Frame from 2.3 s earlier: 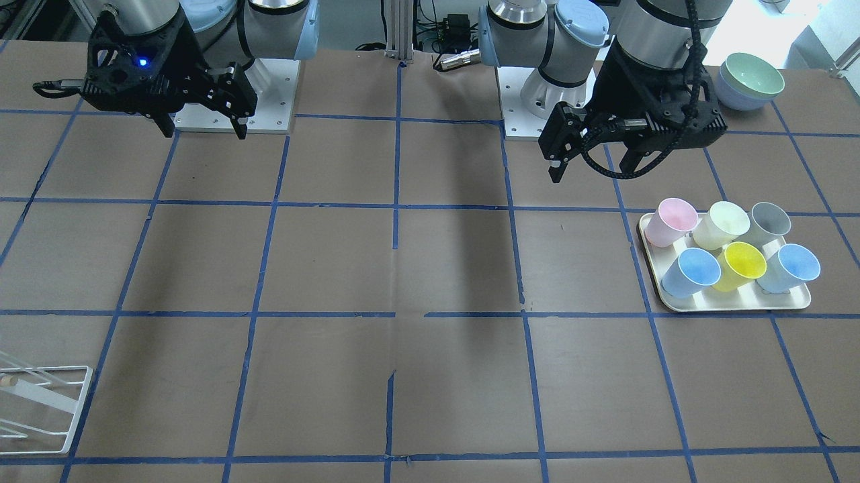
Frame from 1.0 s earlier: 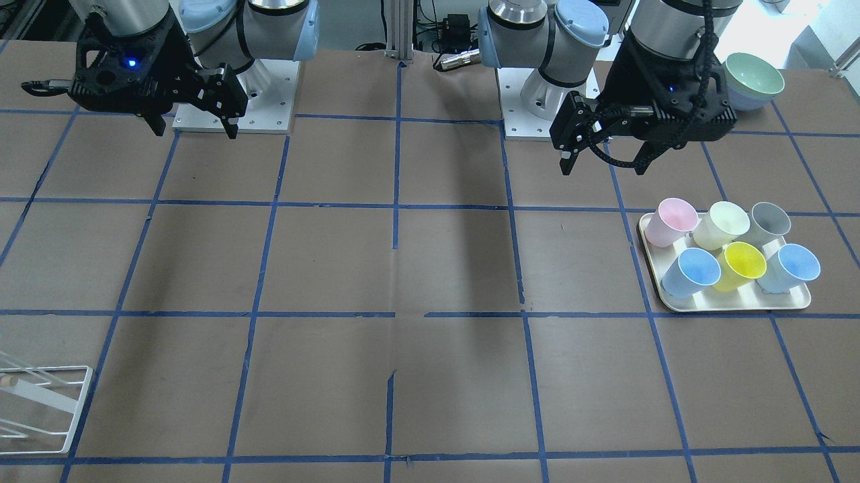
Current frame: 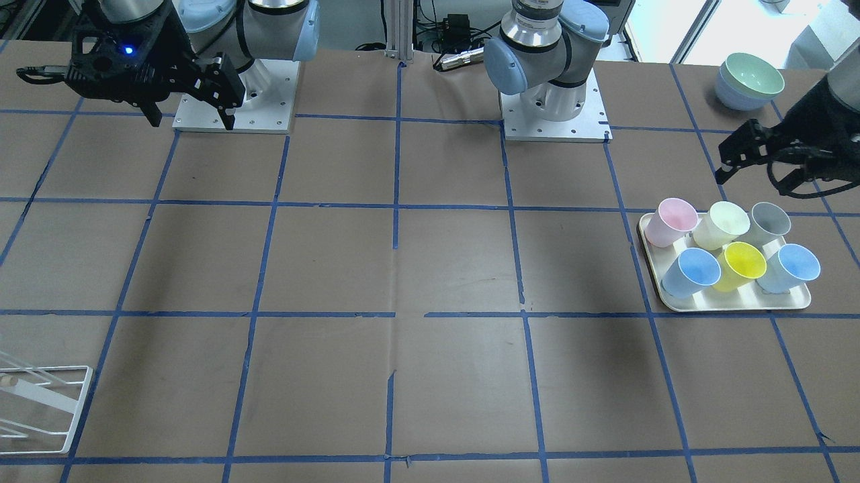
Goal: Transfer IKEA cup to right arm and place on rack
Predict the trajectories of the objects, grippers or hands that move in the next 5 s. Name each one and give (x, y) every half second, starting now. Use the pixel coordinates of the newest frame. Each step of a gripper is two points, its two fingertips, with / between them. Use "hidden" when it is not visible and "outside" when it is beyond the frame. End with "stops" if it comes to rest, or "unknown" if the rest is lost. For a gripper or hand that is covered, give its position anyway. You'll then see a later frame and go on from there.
grey plastic cup: (765, 225) (765, 225) (765, 225) (765, 225) (766, 224) (776, 214) (786, 205) (798, 184) (747, 182) (688, 176) (593, 151)
robot's left gripper: (776, 190)/(718, 180) (844, 196)/(792, 184) (839, 214)/(792, 207) (818, 228)/(776, 224) (807, 229)/(770, 225) (787, 229)/(780, 228) (791, 221)/(788, 221) (827, 181)/(825, 180) (796, 162)/(795, 162) (706, 192)/(705, 191) (594, 170)/(594, 168)
robot's right gripper: (226, 126)/(159, 123) (229, 118)/(162, 115) (229, 118)/(161, 115) (231, 119)/(164, 116) (235, 119)/(169, 117) (279, 116)/(220, 126) (325, 85)/(285, 116) (351, 32)/(339, 91) (339, 44)/(343, 99) (343, 48)/(348, 101) (337, 50)/(352, 106)

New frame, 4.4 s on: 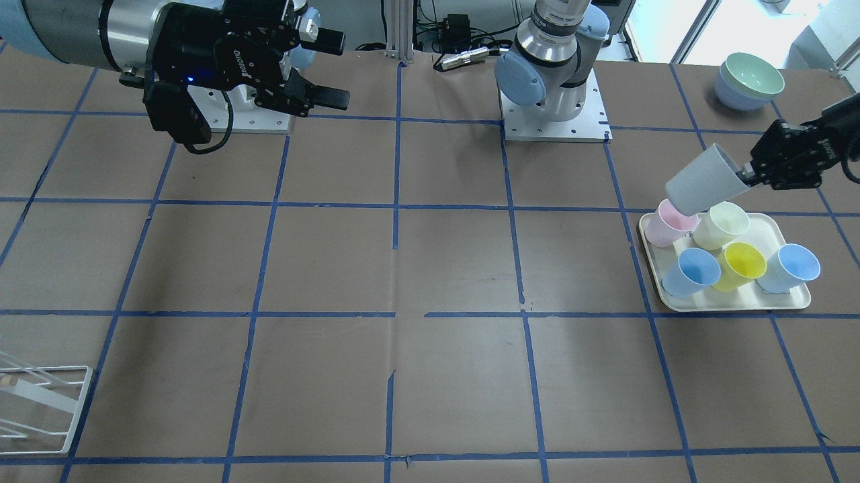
grey plastic cup: (704, 180) (609, 155) (532, 132) (490, 109) (448, 87) (419, 71) (417, 69) (415, 67) (417, 66) (378, 87) (324, 117)
robot's left gripper: (726, 188)/(725, 186) (609, 177)/(609, 175) (538, 143)/(538, 141) (483, 116)/(483, 114) (444, 97)/(444, 94) (433, 93)/(433, 91) (432, 91)/(431, 89) (432, 92)/(431, 90) (432, 95)/(432, 92) (443, 117)/(438, 69) (452, 120)/(445, 66)
robot's right gripper: (343, 49)/(347, 100) (335, 49)/(350, 105) (342, 73)/(356, 126) (344, 75)/(356, 133) (354, 73)/(366, 130) (362, 65)/(376, 120) (377, 55)/(391, 110) (384, 58)/(396, 107) (393, 64)/(401, 100) (378, 71)/(388, 107) (305, 102)/(323, 135)

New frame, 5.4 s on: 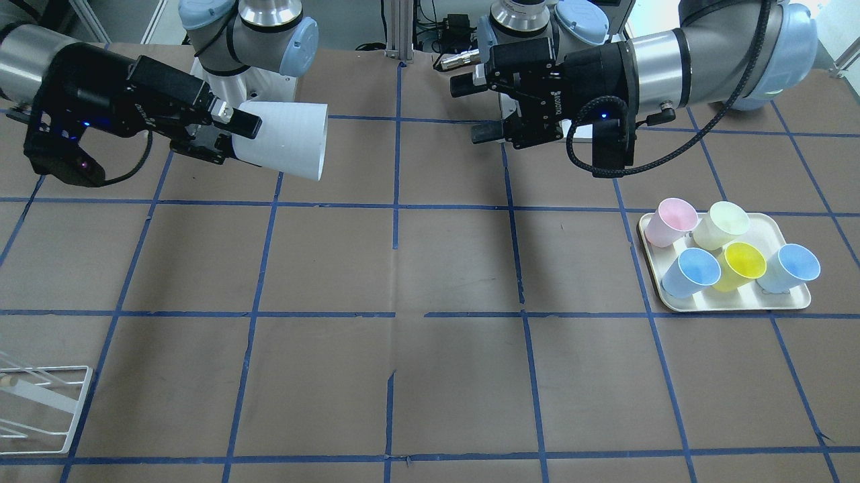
grey plastic cup: (282, 140) (207, 147) (132, 157) (54, 191) (34, 236) (16, 283) (2, 321) (4, 331) (8, 339) (11, 342) (14, 344)
robot's left gripper: (468, 132)/(449, 88) (505, 150)/(467, 128) (580, 161)/(529, 155) (606, 180)/(549, 183) (608, 181)/(548, 187) (613, 193)/(552, 199) (613, 198)/(550, 201) (614, 196)/(549, 193) stops
robot's right gripper: (259, 132)/(265, 157) (209, 143)/(186, 158) (130, 148)/(85, 156) (63, 184)/(6, 189) (21, 245)/outside outside outside outside outside (3, 341)/outside (9, 344)/outside

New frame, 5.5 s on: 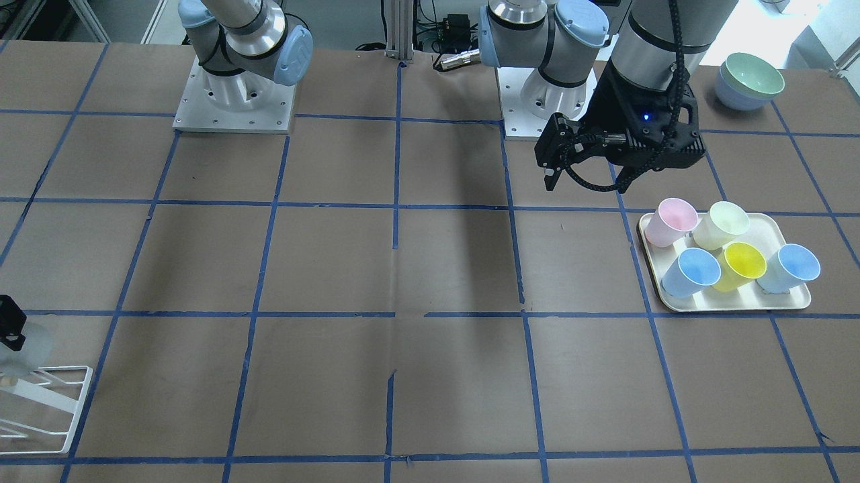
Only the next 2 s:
robot's right gripper: (13, 345)/outside (16, 340)/outside (13, 297)/outside (83, 227)/(14, 225) (204, 179)/(137, 174)

